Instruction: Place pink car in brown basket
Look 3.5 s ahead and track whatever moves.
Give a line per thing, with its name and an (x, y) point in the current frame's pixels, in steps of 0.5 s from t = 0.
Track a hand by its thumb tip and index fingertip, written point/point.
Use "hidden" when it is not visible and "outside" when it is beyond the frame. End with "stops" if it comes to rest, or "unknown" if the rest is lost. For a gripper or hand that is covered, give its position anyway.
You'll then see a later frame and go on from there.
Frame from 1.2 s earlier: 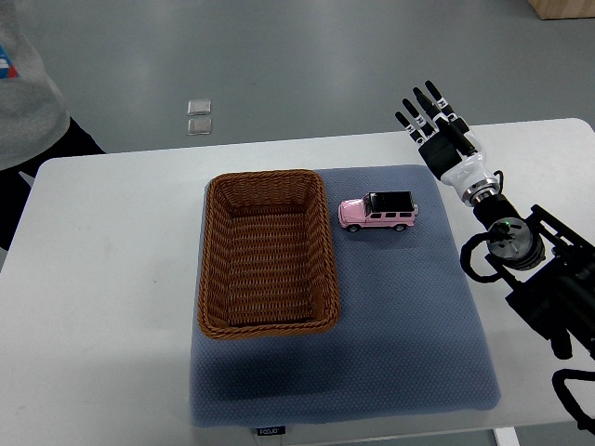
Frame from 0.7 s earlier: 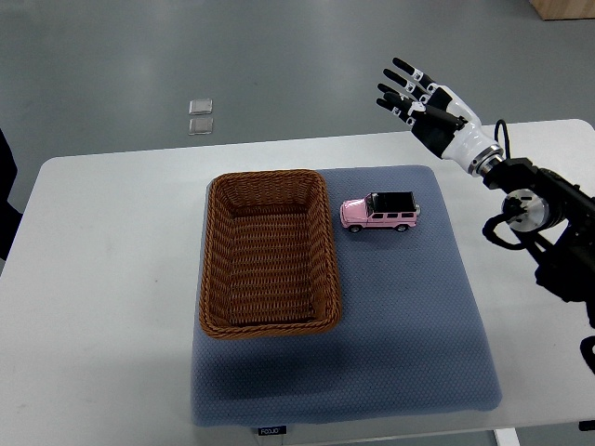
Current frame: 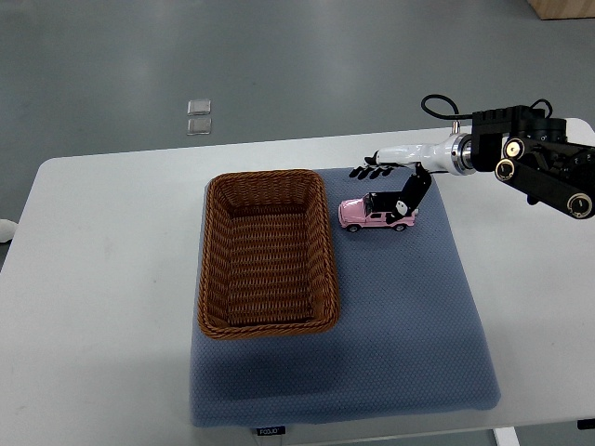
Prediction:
pink toy car: (378, 212) (378, 214) (390, 188) (375, 151) (291, 188) (262, 233) (265, 246) (265, 246)
black and white robot hand: (390, 220)/(359, 177) (396, 233)/(369, 194) (410, 204)/(384, 170) (398, 166)/(370, 128) (318, 201)/(284, 165) (286, 239)/(248, 201) (294, 176)/(274, 122) (377, 123)/(373, 75)

